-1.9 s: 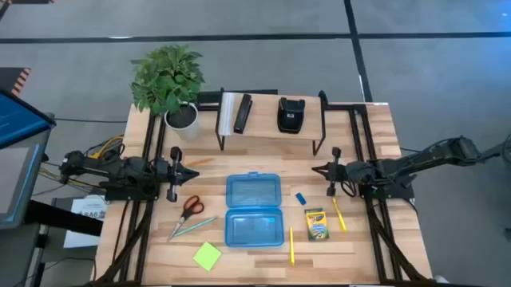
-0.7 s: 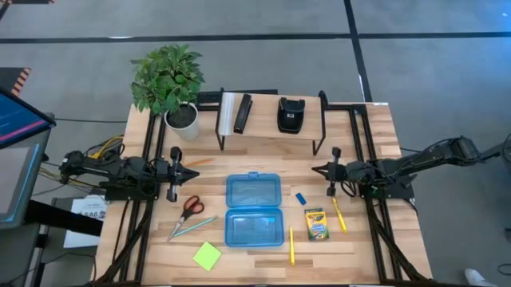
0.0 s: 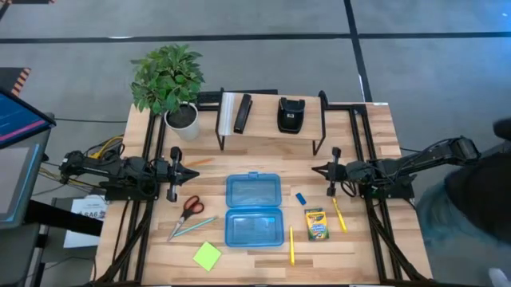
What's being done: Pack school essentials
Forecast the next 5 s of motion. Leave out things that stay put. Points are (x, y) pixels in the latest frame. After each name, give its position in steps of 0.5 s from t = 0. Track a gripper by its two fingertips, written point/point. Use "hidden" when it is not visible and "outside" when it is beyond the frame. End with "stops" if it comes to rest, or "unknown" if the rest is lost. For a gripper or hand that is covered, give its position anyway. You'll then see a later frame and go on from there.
robot's right gripper: (312, 169)/(312, 169) (312, 169)/(312, 169) (312, 169)/(312, 169) (312, 169)/(312, 169) (312, 169)/(312, 169) (312, 169)/(312, 169) (312, 169)/(312, 168) (312, 168)/(312, 167) (312, 166)/(313, 165) (311, 151)/(311, 150) (313, 148)/(313, 147)

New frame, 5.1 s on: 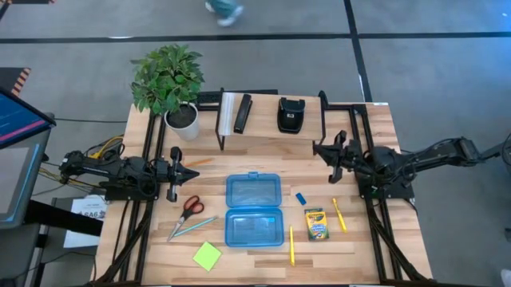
robot's right gripper: (313, 147)/(313, 146) (302, 160)/(303, 157) (298, 182)/(300, 175) (300, 197)/(305, 187) (300, 197)/(306, 188) (298, 199)/(304, 190) (299, 201)/(305, 192) (299, 201)/(306, 193) (301, 201)/(308, 195) (310, 224)/(318, 217) (312, 222)/(324, 215)

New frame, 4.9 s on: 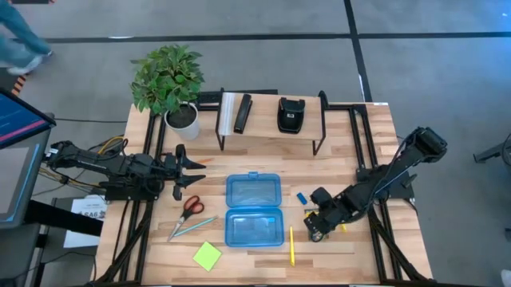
robot's right gripper: (311, 221)/(322, 214) (310, 225)/(326, 216) (308, 228)/(324, 219) (308, 227)/(323, 219) (309, 228)/(321, 221) (309, 228)/(322, 218) (315, 235)/(330, 223) (314, 235)/(332, 224) (311, 234)/(329, 225) (305, 237)/(323, 228) (300, 233)/(318, 226)

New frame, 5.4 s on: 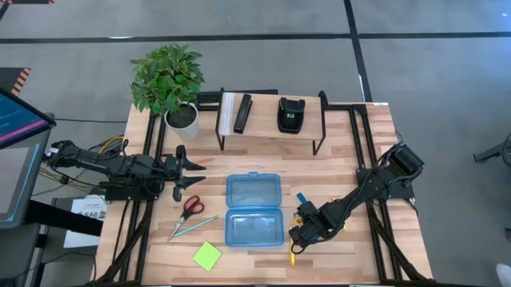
yellow crayon box: (310, 222) (311, 220) (312, 218) (315, 217) stops
robot's right gripper: (300, 232)/(318, 223) (304, 226)/(319, 213) (310, 235)/(326, 223) (313, 230)/(330, 218) (317, 225)/(334, 213) (291, 235)/(308, 224) (285, 248)/(301, 236) (292, 245)/(297, 241) (300, 238)/(300, 238) (293, 248)/(301, 240) (298, 255)/(306, 246)

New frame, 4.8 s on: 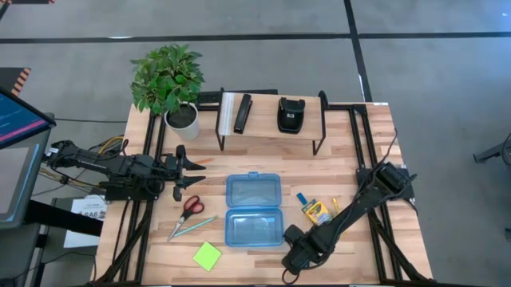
thin yellow pen: hidden hidden hidden (278, 223) (262, 223) stops
robot's right gripper: (295, 255)/(304, 245) (304, 250)/(307, 247) (306, 235)/(307, 234) (279, 210)/(280, 210) (297, 207)/(300, 200) (300, 210)/(306, 201) (302, 207)/(310, 200) (314, 206)/(322, 198) (314, 221)/(327, 205) (317, 221)/(328, 207) (314, 224)/(324, 210)

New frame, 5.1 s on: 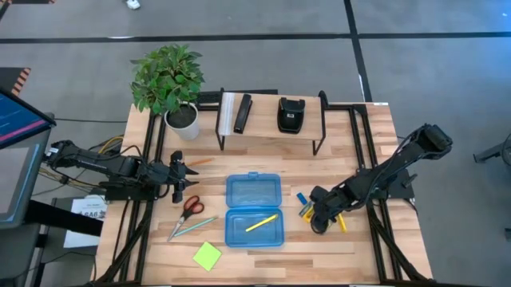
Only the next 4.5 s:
yellow crayon box: (318, 216) (318, 217) (318, 217) (318, 217) (317, 217) (317, 218) (313, 218) (293, 216) (270, 218) (266, 226)
robot's right gripper: (313, 225)/(323, 210) (310, 227)/(319, 211) (311, 227)/(319, 210) (313, 227)/(321, 211) (313, 225)/(320, 214) (312, 226)/(318, 214) (308, 228)/(314, 215) (286, 224)/(287, 209) (267, 230)/(265, 215) (264, 238)/(263, 223)

